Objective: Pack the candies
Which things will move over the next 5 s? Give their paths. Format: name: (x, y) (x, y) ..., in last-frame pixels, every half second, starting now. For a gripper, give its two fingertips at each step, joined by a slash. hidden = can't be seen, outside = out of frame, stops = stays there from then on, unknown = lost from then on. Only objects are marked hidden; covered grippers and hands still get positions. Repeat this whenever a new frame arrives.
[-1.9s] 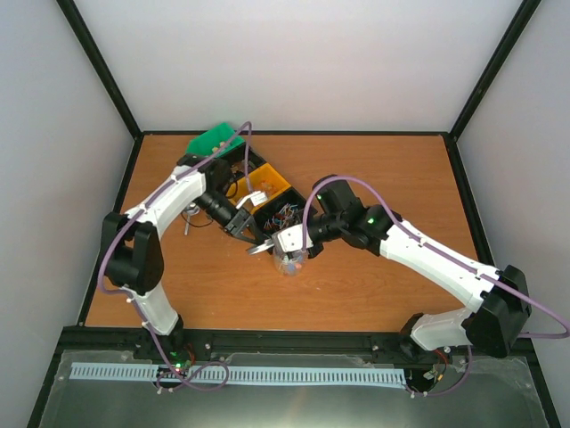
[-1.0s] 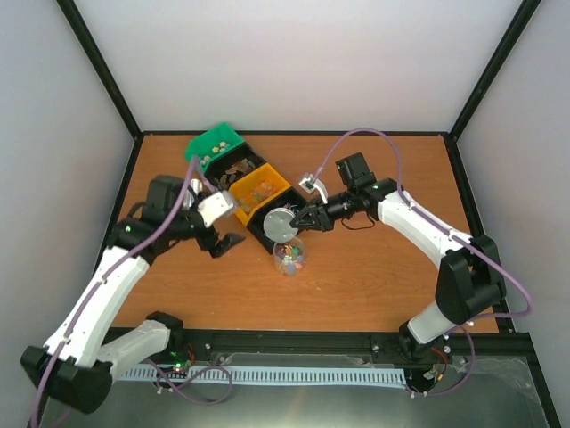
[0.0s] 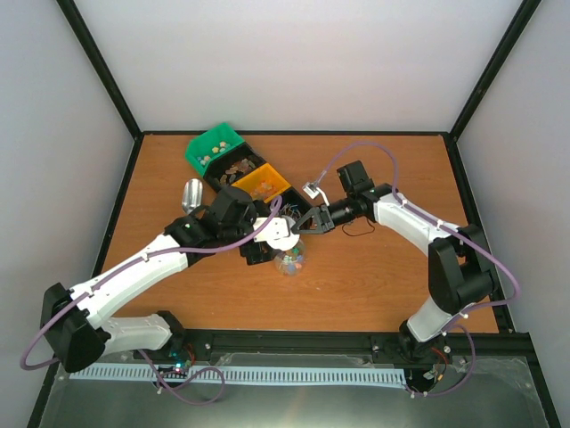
round silver lid: (283, 233) (284, 235) (285, 237) (286, 238) (287, 247) stops
robot's left gripper: (274, 214)/(280, 251) (280, 218)/(284, 253) (282, 219)/(286, 256) (284, 221)/(288, 255) (283, 234)/(286, 266) (284, 232)/(290, 260) stops
robot's right gripper: (293, 230)/(293, 230) (293, 232)/(294, 233) (293, 233)/(294, 233) (295, 234)/(295, 234) (301, 226)/(306, 228) (311, 225)/(320, 225) (315, 223)/(323, 223) (315, 224)/(324, 223) (324, 219)/(340, 207) (327, 213)/(344, 196) (326, 214)/(343, 198)

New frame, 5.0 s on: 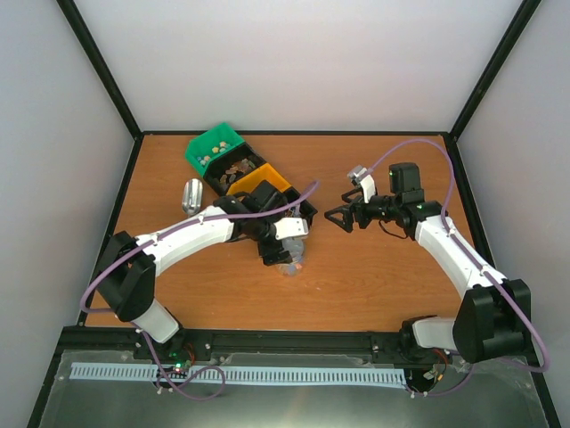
robot's right gripper: (326, 214)/(343, 198) (326, 214)/(343, 198) (326, 216)/(342, 199) (326, 216)/(342, 200) (325, 216)/(341, 201) (326, 227)/(341, 210) (324, 235)/(338, 215) (304, 258)/(317, 231) (297, 271)/(309, 243) (289, 271)/(298, 241) (285, 274)/(291, 246)

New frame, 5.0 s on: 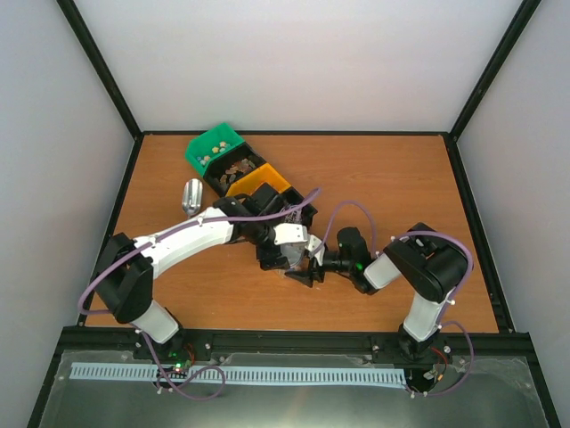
clear candy jar: (289, 259) (288, 268) stops
round silver lid: (289, 251) (286, 256) (288, 262) stops
robot's left gripper: (285, 238)/(287, 267) (282, 244)/(285, 272) (287, 251)/(289, 279) (283, 251)/(287, 283) (280, 246)/(284, 279) (290, 257)/(290, 269) (293, 262)/(293, 271) (282, 257)/(282, 267) (278, 256)/(278, 274) (282, 259)/(283, 285) (287, 262)/(287, 277)
robot's right gripper: (285, 273)/(291, 246) (285, 283)/(289, 255) (284, 285)/(288, 256) (286, 287)/(292, 254) (290, 290)/(295, 257) (292, 291)/(298, 258) (291, 290)/(298, 257) (289, 287)/(295, 254) (287, 287)/(293, 254) (282, 285)/(288, 252) (281, 284)/(286, 253)

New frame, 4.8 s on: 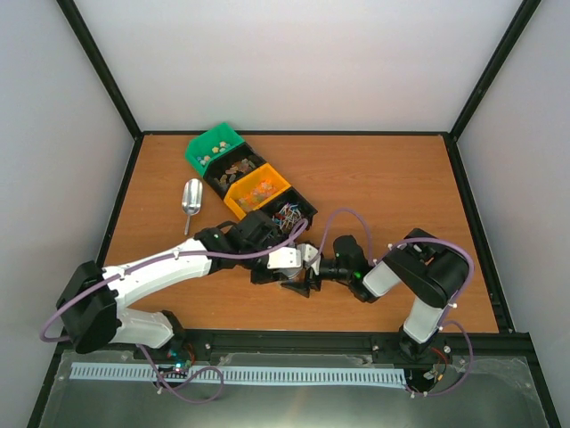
clear candy jar: (287, 270) (287, 271) (288, 272) (288, 272) (288, 271) (289, 272) (288, 279) (286, 282) (286, 284) (287, 276) (287, 279)
round silver lid: (287, 264) (287, 265) (288, 266) (288, 266) (288, 265) (289, 265) (288, 272) (287, 276) (286, 278) (287, 269) (287, 273)
robot's left gripper: (287, 261)/(287, 279) (283, 264)/(282, 277) (269, 258)/(270, 269) (271, 250)/(277, 284) (282, 250)/(292, 282) (284, 251)/(292, 280) (288, 263)/(284, 295) (284, 258)/(288, 288) (289, 264)/(283, 295) (283, 251)/(287, 281) (286, 260)/(282, 291)
robot's right gripper: (281, 284)/(286, 252) (281, 283)/(286, 254) (284, 283)/(289, 255) (284, 284)/(289, 256) (283, 283)/(289, 256) (283, 284)/(289, 256) (285, 300)/(284, 266) (284, 294)/(292, 262) (287, 299)/(289, 270) (284, 290)/(292, 257) (283, 293)/(286, 263)

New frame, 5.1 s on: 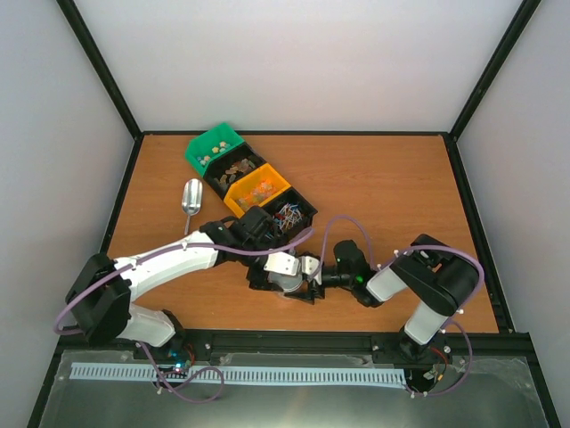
clear candy jar: (287, 282) (289, 273) (287, 279) (287, 277) (287, 272) (287, 274) (289, 273) (289, 274) (290, 282) (294, 283) (308, 286)
round silver lid: (287, 276) (289, 266) (287, 272) (287, 270) (287, 265) (287, 268) (289, 266) (289, 268) (291, 276) (295, 277) (309, 278)
robot's left gripper: (289, 261)/(281, 292) (283, 250)/(290, 277) (284, 258)/(283, 288) (281, 252)/(286, 280) (282, 251)/(289, 279) (286, 253)/(283, 284) (284, 252)/(292, 280) (286, 254)/(288, 284) (289, 260)/(282, 289) (291, 262)/(284, 290) (286, 267)/(280, 293)
robot's right gripper: (285, 293)/(286, 263) (284, 287)/(291, 254) (284, 290)/(287, 263) (284, 288)/(289, 255) (284, 284)/(290, 256) (287, 288)/(291, 256) (284, 286)/(290, 255) (285, 287)/(290, 259) (288, 295)/(290, 261) (294, 297)/(296, 262) (299, 296)/(303, 259)

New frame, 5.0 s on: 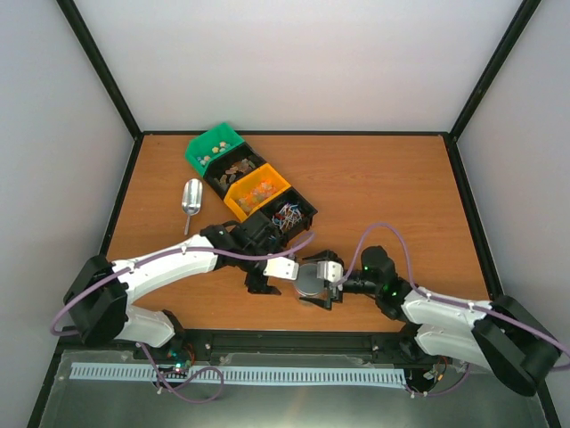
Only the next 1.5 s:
robot's left gripper: (285, 267)/(280, 294) (277, 237)/(280, 272) (240, 159)/(263, 176) (180, 180)/(205, 177)
robot's right gripper: (300, 296)/(303, 259) (301, 269)/(310, 231) (321, 170)/(346, 146) (384, 175)/(413, 171)

